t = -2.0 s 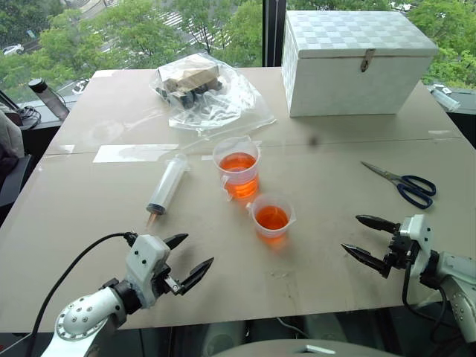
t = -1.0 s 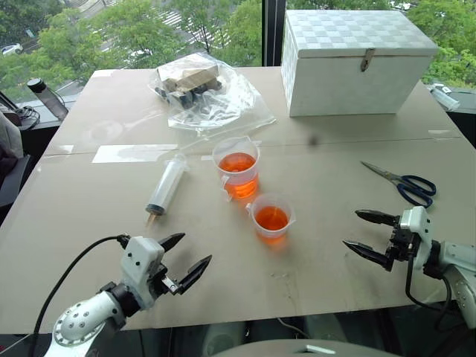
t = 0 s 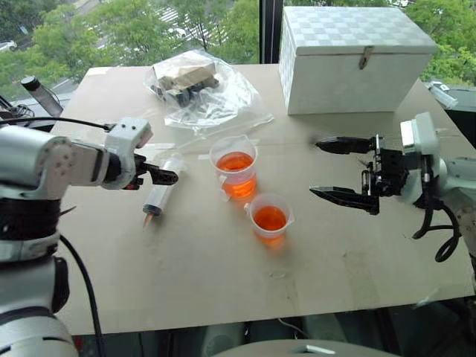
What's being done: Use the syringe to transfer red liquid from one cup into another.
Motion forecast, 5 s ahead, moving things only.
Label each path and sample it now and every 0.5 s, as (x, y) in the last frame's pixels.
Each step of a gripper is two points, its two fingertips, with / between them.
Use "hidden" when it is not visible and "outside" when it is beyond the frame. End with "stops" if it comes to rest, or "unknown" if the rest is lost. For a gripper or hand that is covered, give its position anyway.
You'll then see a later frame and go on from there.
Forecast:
clear plastic syringe: (163, 187) (161, 185) (160, 186) (165, 173) (150, 47) (212, 88) (238, 119) (236, 128) (235, 124) (233, 120) (233, 118)
left gripper: (147, 163)/(178, 178) (144, 175)/(173, 184) (153, 176)/(181, 182) (159, 165)/(181, 169) (143, 34)/(167, 36) (208, 80)/(231, 89) (235, 110)/(257, 122) (233, 118)/(253, 128) (232, 116)/(252, 126) (231, 114)/(251, 123) (230, 112)/(250, 122)
right gripper: (315, 144)/(309, 189) (300, 139)/(294, 186) (298, 138)/(292, 185) (299, 139)/(291, 185) (306, 94)/(292, 138) (299, 32)/(273, 63) (279, 34)/(253, 56) (241, 85)/(224, 101) (238, 80)/(226, 92) (236, 76)/(228, 83) (234, 74)/(230, 78)

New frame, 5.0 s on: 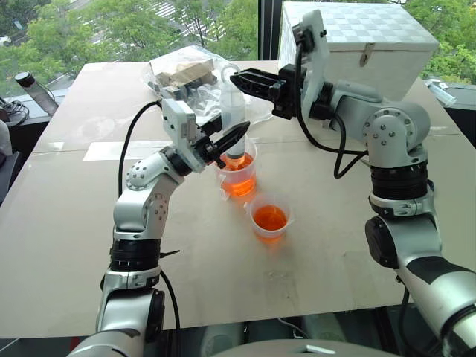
clear plastic syringe: (233, 118) (232, 116) (234, 123) (225, 91) (251, 78) (270, 121) (289, 164) (288, 164) (289, 171) (289, 163) (289, 144)
left gripper: (230, 112)/(250, 122) (229, 112)/(249, 122) (230, 120)/(249, 130) (222, 91)/(245, 99) (245, 78)/(273, 91) (264, 119)/(288, 137) (283, 161)/(303, 183) (282, 159)/(301, 180) (286, 163)/(305, 184) (286, 153)/(307, 173) (283, 136)/(307, 154)
right gripper: (234, 74)/(230, 78) (233, 71)/(228, 74) (259, 49)/(237, 62) (292, 100)/(278, 120) (327, 107)/(312, 125) (325, 99)/(315, 121) (322, 91)/(319, 117) (303, 120)/(300, 130) (300, 140)/(297, 146) (308, 137)/(308, 147) (320, 128)/(323, 143)

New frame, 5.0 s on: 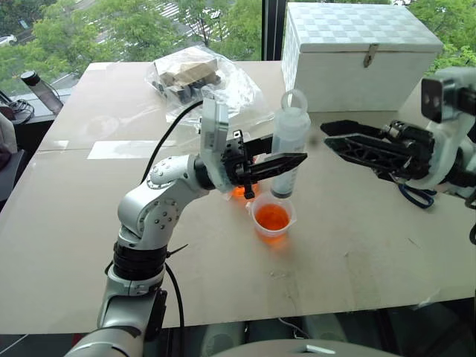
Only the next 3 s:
clear plastic syringe: (289, 145) (289, 135) (293, 134) (297, 134) (335, 163) (330, 181) (326, 184)
left gripper: (283, 136)/(307, 155) (283, 128)/(308, 145) (283, 121)/(305, 147) (283, 115)/(303, 150) (200, 127)/(223, 154) (155, 192)/(181, 213) (162, 206)/(190, 225)
right gripper: (321, 126)/(324, 141) (313, 152)/(309, 173) (303, 155)/(294, 174) (293, 158)/(279, 175) (332, 178)/(321, 192) (350, 188)/(334, 200) (372, 208)/(357, 233)

